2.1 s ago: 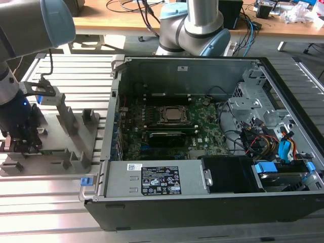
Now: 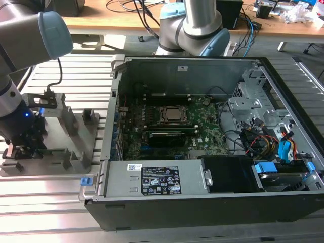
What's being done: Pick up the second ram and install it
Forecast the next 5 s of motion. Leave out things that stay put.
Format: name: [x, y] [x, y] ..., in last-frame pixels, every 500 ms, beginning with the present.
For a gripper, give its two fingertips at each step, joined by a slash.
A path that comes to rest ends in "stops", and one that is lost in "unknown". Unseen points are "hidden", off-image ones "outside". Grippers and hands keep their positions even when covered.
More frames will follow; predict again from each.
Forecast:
green RAM stick: [38, 153] [38, 153] [38, 153] [38, 153] [38, 153] [38, 153] [37, 152] [35, 150] [34, 149] [32, 146] [30, 143]
gripper: [43, 156]/[40, 163] [42, 156]/[39, 163] [42, 157]/[40, 162] [41, 159]/[40, 160] [41, 159]/[40, 160] [41, 159]/[40, 160] [40, 158]/[40, 160] [39, 156]/[38, 158] [38, 155]/[37, 156] [35, 152]/[35, 153] [34, 150]/[33, 151]

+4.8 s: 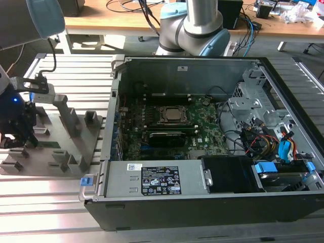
green RAM stick: [31, 144] [29, 142] [27, 139] [25, 136] [23, 132] [20, 128] [18, 124] [14, 120] [12, 117] [11, 113] [9, 109]
gripper: [35, 151]/[34, 152] [33, 148]/[32, 150] [31, 146]/[30, 147] [29, 143]/[28, 144] [26, 139]/[25, 141] [23, 136]/[23, 137] [20, 132]/[20, 133] [18, 129]/[17, 130] [15, 125]/[14, 127] [13, 122]/[12, 123] [9, 117]/[8, 119]

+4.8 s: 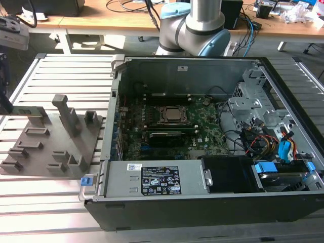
green RAM stick: [10, 110] [8, 106] [7, 101] [6, 94] [5, 86] [4, 78] [3, 72] [3, 65] [2, 57] [2, 52] [2, 48]
gripper: [11, 119]/[10, 121] [7, 115]/[6, 116] [3, 109]/[2, 111] outside outside outside outside outside outside outside outside

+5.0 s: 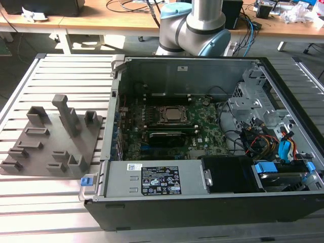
green RAM stick: [2, 48] [3, 48] [9, 50] [22, 53] [34, 57] [47, 60] [62, 62] [78, 65] [94, 67] [110, 69] [122, 71]
gripper: outside outside outside [20, 67]/[19, 69] [40, 70]/[39, 72] [54, 72]/[54, 73] [65, 73]/[64, 74] [81, 75]/[80, 76] [100, 78]/[100, 79] [113, 78]/[113, 79] [123, 78]/[123, 80]

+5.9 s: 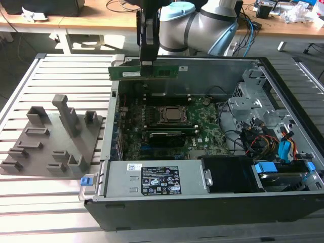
green RAM stick: [144, 72] [153, 74] [166, 75] [178, 78] [189, 80] [193, 81] [192, 80] [191, 76] [191, 76] [190, 80] [189, 84]
gripper: [145, 80]/[145, 81] [154, 81]/[154, 82] [164, 82]/[164, 83] [177, 84]/[178, 85] [190, 86]/[190, 87] [196, 87]/[196, 88] [192, 85]/[192, 86] [190, 77]/[190, 78] [191, 80]/[191, 81] [190, 85]/[190, 86] [189, 88]/[189, 89]

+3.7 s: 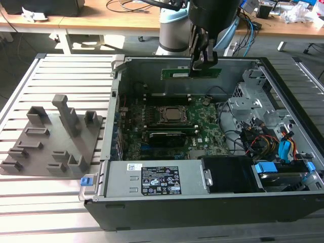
green RAM stick: [191, 74] [190, 78] [190, 82] [189, 86] [188, 88] [188, 88] [188, 89] [187, 90] [187, 92] [186, 94] [186, 96]
gripper: [190, 79]/[191, 80] [190, 81]/[191, 82] [190, 86]/[190, 87] [189, 89]/[189, 90] [188, 92]/[189, 93] [188, 92]/[188, 93] [188, 92]/[188, 93] [187, 94]/[187, 95] [186, 97]/[187, 99] [186, 99]/[186, 101] [186, 100]/[186, 102]

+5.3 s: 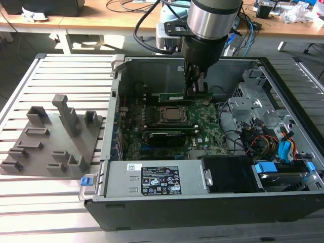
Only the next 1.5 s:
green RAM stick: [185, 97] [185, 100] [184, 102] [184, 105]
gripper: [186, 101]/[186, 103] [185, 103]/[186, 104] [185, 105]/[185, 106] [184, 108]/[185, 109]

